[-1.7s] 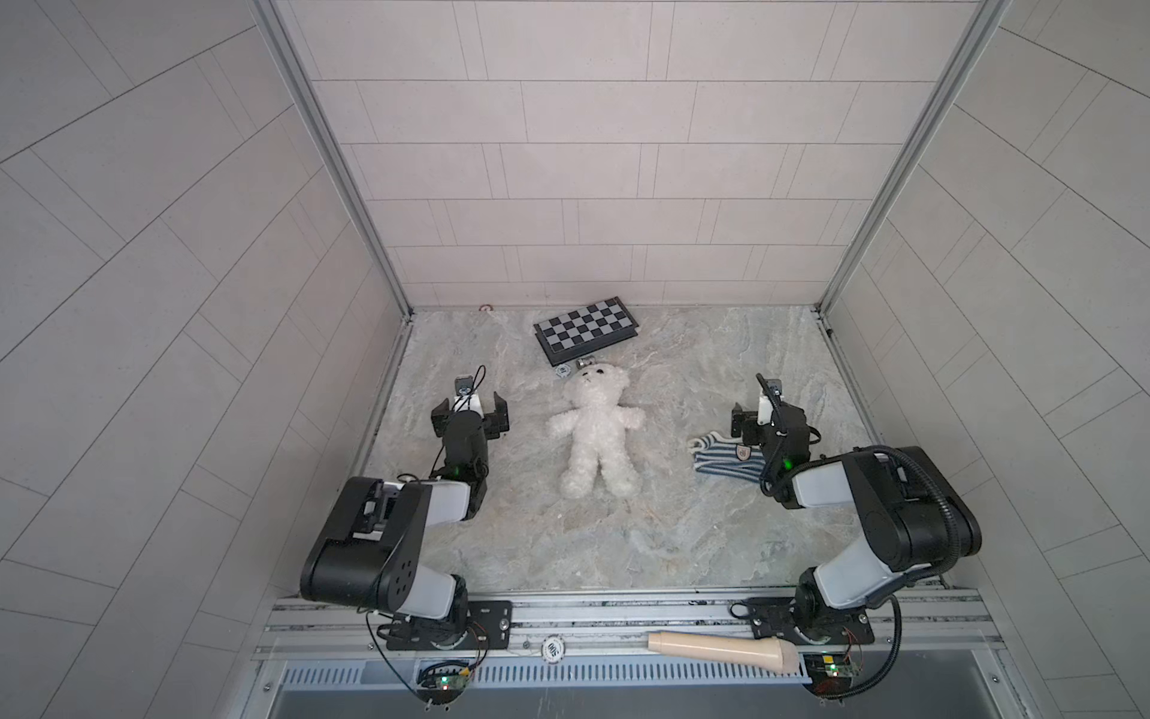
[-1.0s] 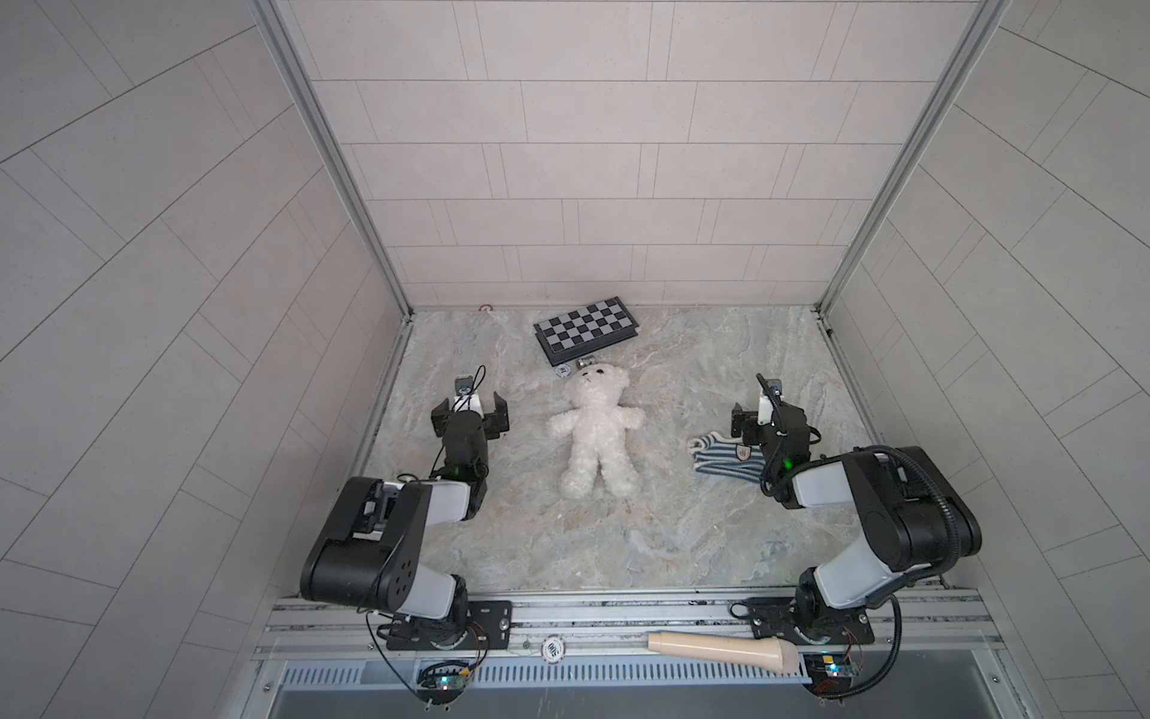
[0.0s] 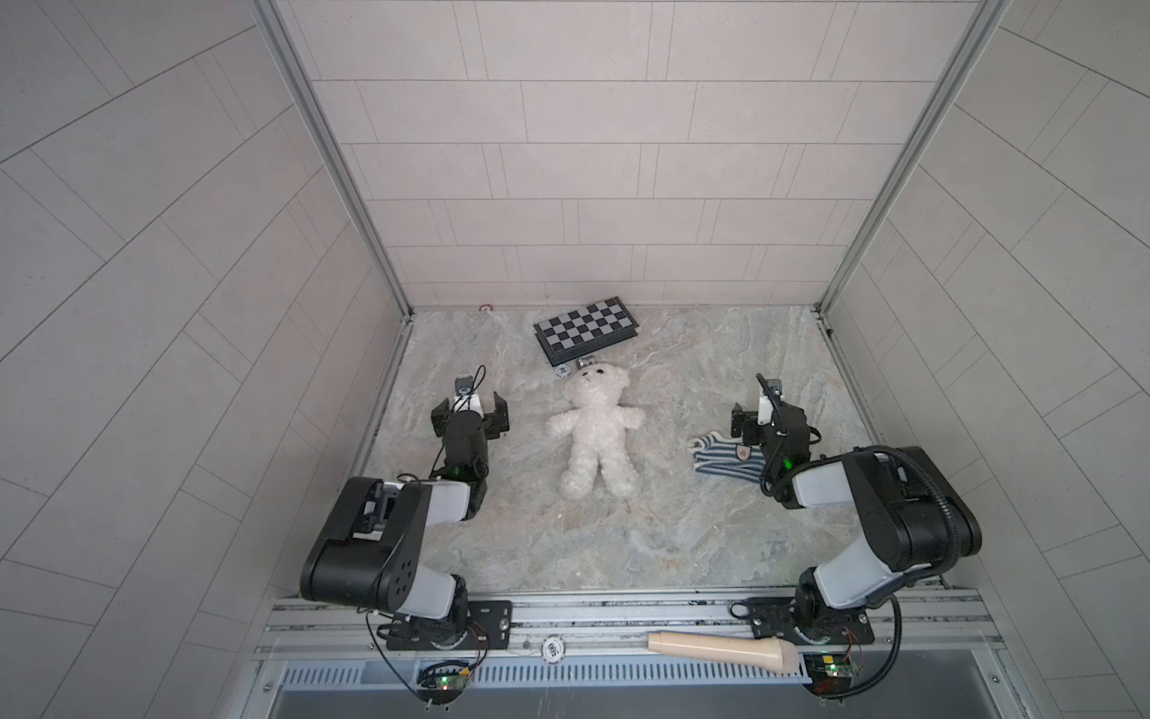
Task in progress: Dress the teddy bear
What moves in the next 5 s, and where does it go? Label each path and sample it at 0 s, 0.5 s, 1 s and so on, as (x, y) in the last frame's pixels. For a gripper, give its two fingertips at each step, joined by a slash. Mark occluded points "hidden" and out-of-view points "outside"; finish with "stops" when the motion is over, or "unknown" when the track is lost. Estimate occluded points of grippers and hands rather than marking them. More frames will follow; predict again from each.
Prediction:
white teddy bear: (597, 428) (597, 428) (597, 428) (597, 428) (597, 428) (598, 428) (601, 432) (599, 449) (596, 464) stops
left gripper: (444, 399)/(496, 392) (434, 396)/(486, 386) (424, 394)/(476, 379) (460, 388)/(500, 372) (542, 398)/(555, 385) (606, 446)/(610, 427) (616, 469)/(623, 451) (613, 480)/(622, 458) (615, 484)/(626, 459) (634, 490)/(647, 466) (653, 496)/(667, 472)
right gripper: (737, 404)/(780, 403) (739, 400)/(783, 399) (742, 395)/(787, 395) (723, 392)/(756, 403) (685, 422)/(696, 446) (674, 439)/(686, 467) (679, 442)/(689, 472) (686, 437)/(694, 466) (693, 433)/(700, 462) (701, 432)/(706, 462) (709, 431)/(713, 462)

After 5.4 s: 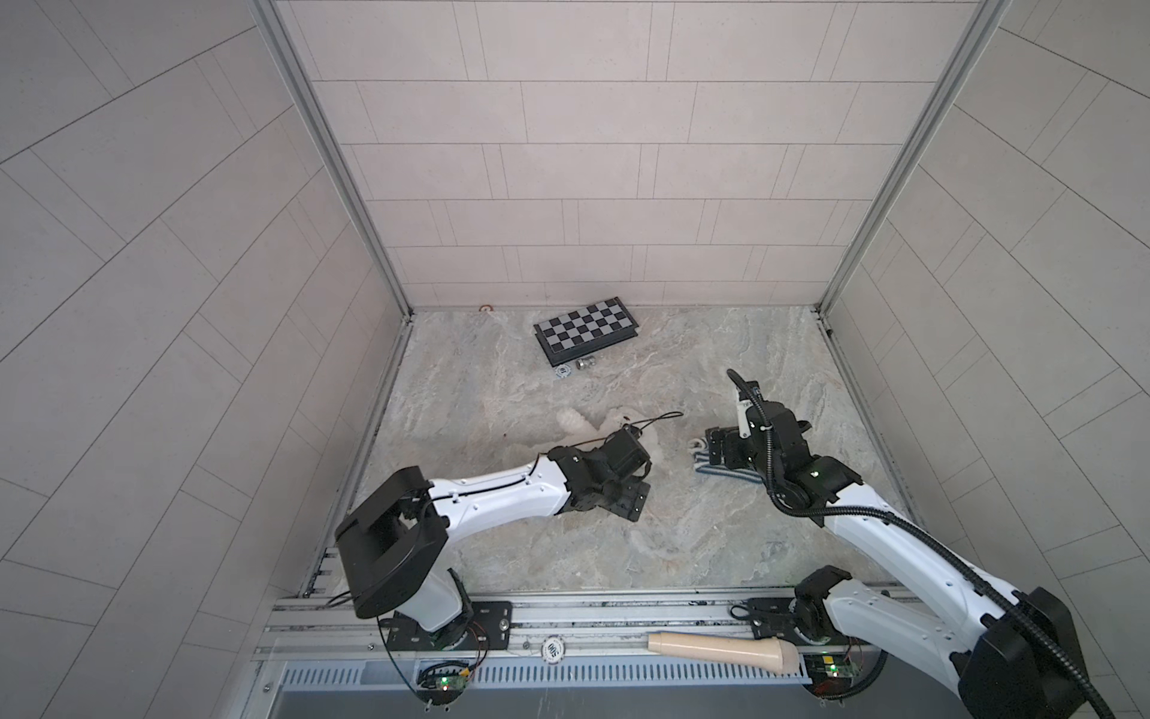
blue and white striped sweater: (735, 458) (735, 458) (735, 458) (735, 458) (735, 458) (735, 458) (735, 458) (735, 458) (735, 458) (730, 458) (686, 442)
left gripper: (632, 510)/(645, 485) (613, 473)/(625, 448) (609, 473)/(620, 449) (607, 494)/(625, 471) (608, 487)/(626, 466) (609, 480)/(627, 460) (596, 474)/(606, 456) (589, 476)/(597, 458) (586, 480)/(591, 464) stops
right gripper: (708, 431)/(712, 462) (697, 433)/(703, 462) (697, 435)/(703, 464) (695, 435)/(701, 464) (694, 434)/(700, 463) (694, 433)/(699, 462) (691, 433)/(697, 460) (692, 431)/(699, 453) (690, 440)/(697, 458) (683, 444)/(690, 460) (647, 426)/(652, 438)

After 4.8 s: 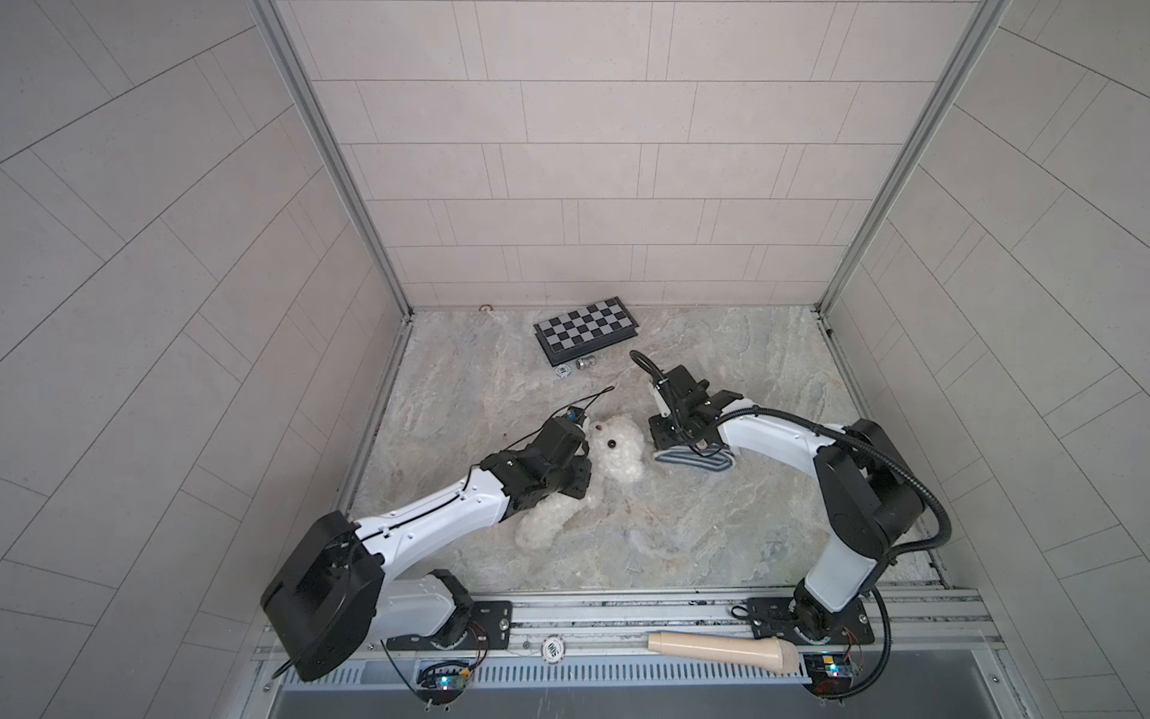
blue and white striped sweater: (695, 448) (672, 433) (670, 431) (669, 433) (668, 434) (666, 435) stops
left gripper: (580, 484)/(586, 467) (580, 484)/(586, 467) (580, 485)/(586, 469) (580, 485)/(586, 469) (580, 485)/(587, 469) (582, 485)/(590, 468) (593, 484)/(603, 464) (603, 482)/(616, 460) (607, 484)/(621, 461) (604, 484)/(617, 462) (597, 489)/(606, 471)
right gripper: (654, 433)/(659, 446) (636, 415)/(641, 426) (659, 415)/(668, 435) (661, 429)/(670, 449) (663, 443)/(672, 463) (665, 454)/(674, 473) (666, 450)/(675, 466) (666, 446)/(675, 459) stops

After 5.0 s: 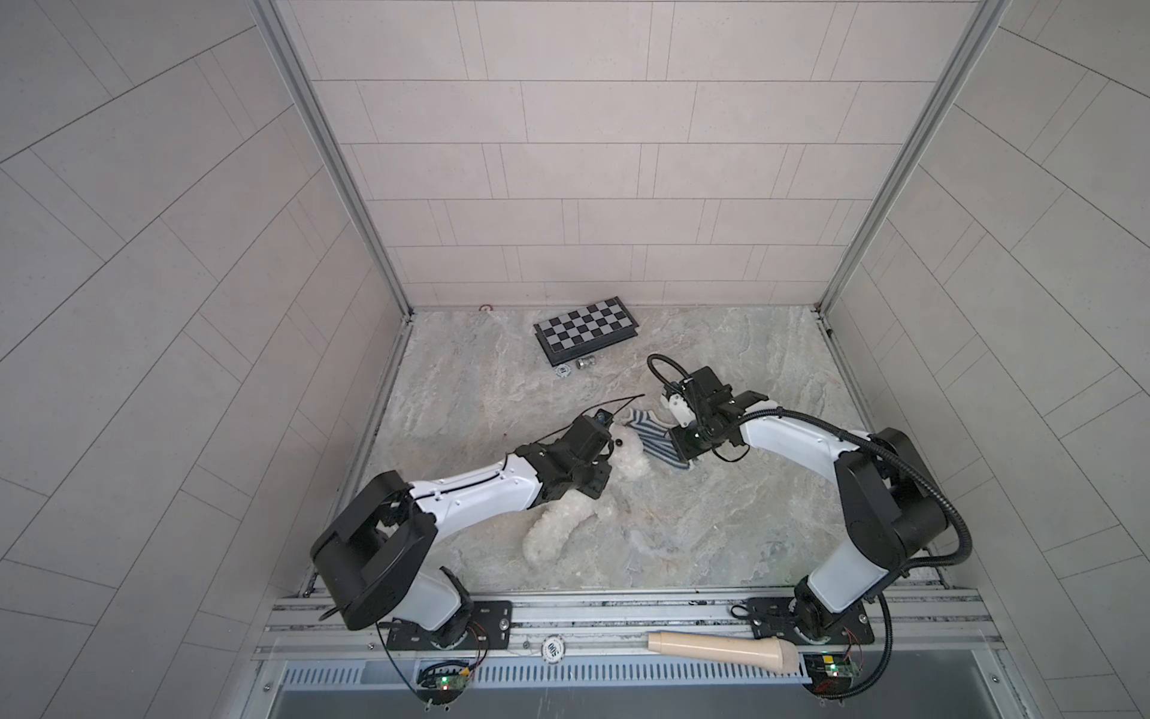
white teddy bear: (584, 489) (591, 502) (602, 509) (596, 504) (588, 500) (579, 493) (570, 488) (562, 485) stops
blue and white striped sweater: (659, 439) (654, 439) (650, 449) (645, 446) (639, 442) (629, 435) (617, 433) (611, 433) (613, 435) (611, 430) (608, 423)
left gripper: (597, 489)/(606, 471) (606, 498)/(611, 485) (620, 505)/(625, 494) (613, 502)/(619, 492) (606, 497)/(611, 488) (597, 489)/(601, 481) (588, 481)/(587, 473) (582, 473)/(575, 466) (584, 475)/(575, 467) (584, 469)/(575, 462) (582, 463)/(572, 457)
right gripper: (674, 444)/(681, 457) (676, 439)/(683, 451) (667, 437)/(674, 448) (659, 439)/(665, 448) (649, 444)/(653, 450) (637, 459)/(640, 464) (620, 472)/(622, 477) (607, 480)/(609, 485) (607, 484)/(609, 489) (613, 471)/(611, 491) (617, 466)/(614, 492)

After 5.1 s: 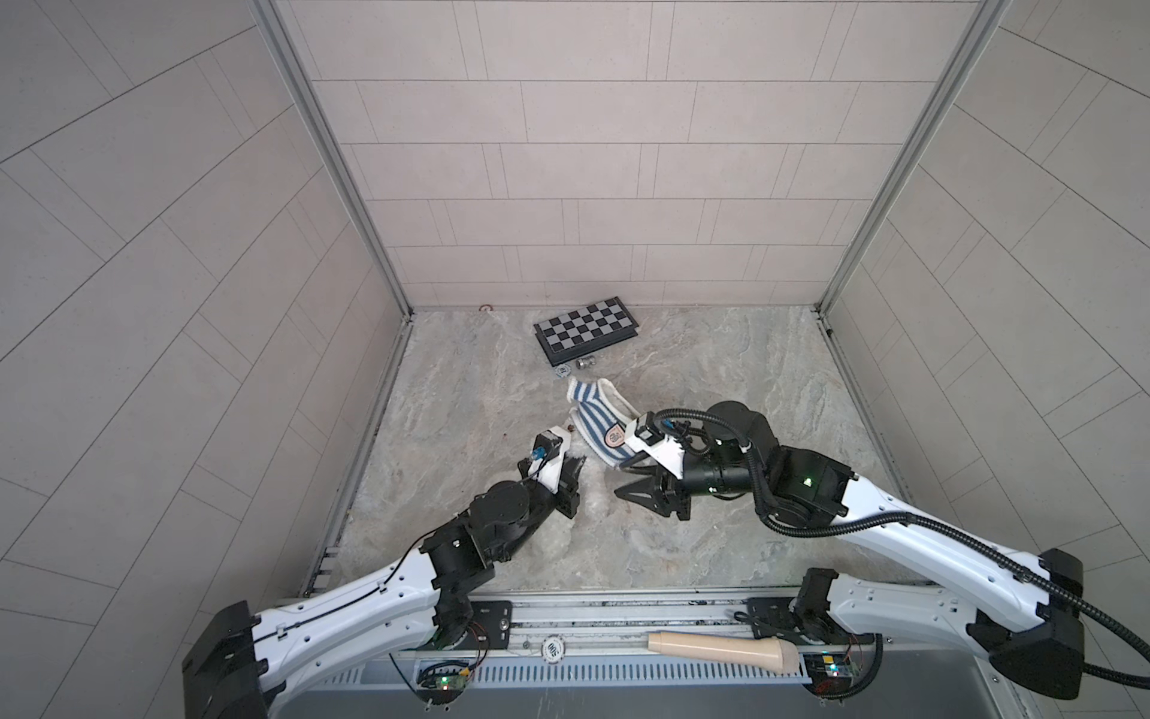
white teddy bear: (561, 478) (561, 478) (561, 478) (561, 479) (561, 482) (561, 483) (561, 482) (562, 482) (574, 470) (596, 437) (600, 427)
blue and white striped sweater: (607, 422) (608, 421) (610, 423) (611, 425) (615, 434) (614, 436) (612, 434) (612, 435) (630, 427) (644, 403) (644, 399)
left gripper: (582, 462)/(571, 457) (580, 460)/(570, 455) (580, 461)/(570, 456) (580, 463)/(570, 457) (580, 468)/(570, 462) (580, 471)/(570, 465) (580, 469)/(570, 464) (584, 468)/(570, 461) (608, 469)/(580, 451) (622, 452)/(601, 438) (624, 439)/(612, 430)
right gripper: (618, 466)/(615, 493) (636, 415)/(630, 438) (623, 410)/(623, 422) (612, 410)/(616, 416) (610, 425)/(613, 430) (612, 429)/(616, 434) (610, 421)/(613, 426) (610, 420)/(614, 426) (629, 417)/(633, 422) (644, 399)/(648, 405) (644, 398)/(647, 404)

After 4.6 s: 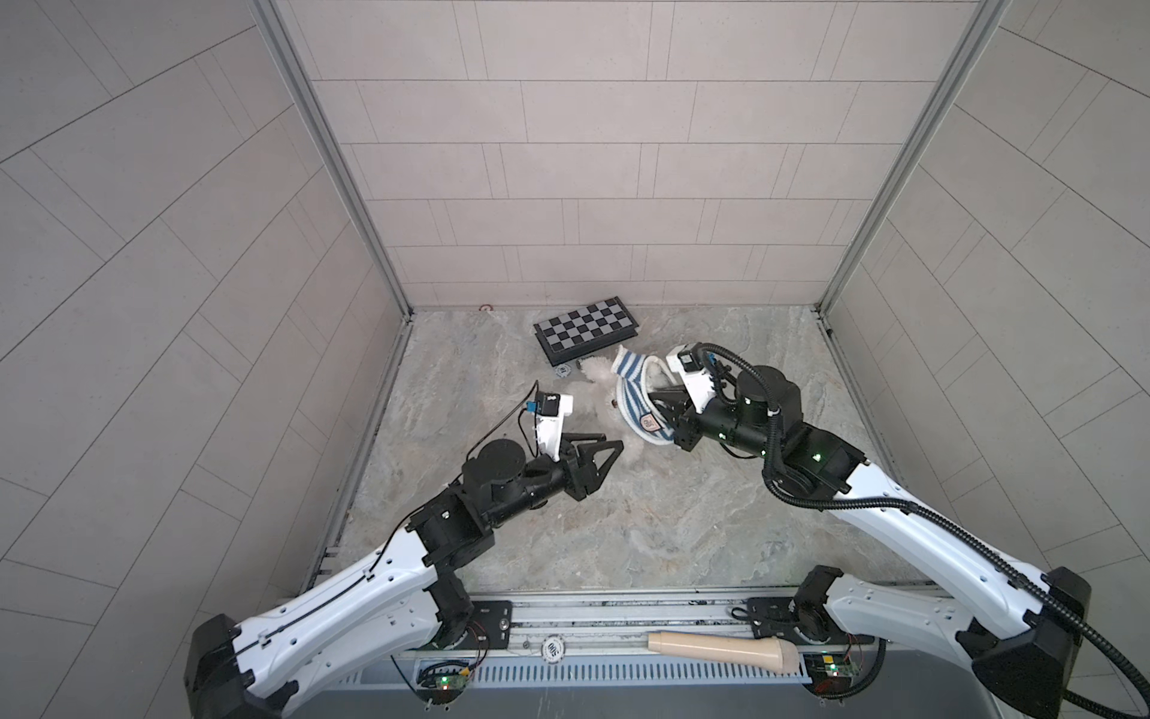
white teddy bear: (602, 426) (599, 428) (597, 430) (597, 430) (596, 432) (592, 438) (589, 443) (591, 447) stops
blue and white striped sweater: (647, 395) (642, 401) (638, 406) (638, 407) (635, 418) (630, 431) (626, 448) (633, 455) (640, 453) (637, 461) (635, 468)
left gripper: (624, 446)/(607, 435) (624, 437)/(614, 429) (624, 428)/(620, 422) (620, 428)/(616, 422) (600, 426)/(597, 421) (600, 434)/(598, 429) (599, 437)/(597, 433) (603, 452)/(591, 443) (609, 451)/(588, 439) (616, 431)/(602, 421) (616, 419)/(611, 413)
right gripper: (647, 394)/(650, 399) (642, 400)/(646, 405) (638, 406)/(641, 412) (638, 407)/(642, 412) (642, 420)/(645, 426) (634, 437)/(638, 443) (628, 458)/(630, 464) (637, 465)/(639, 470) (642, 458)/(644, 464) (635, 469)/(637, 475) (628, 483)/(630, 488)

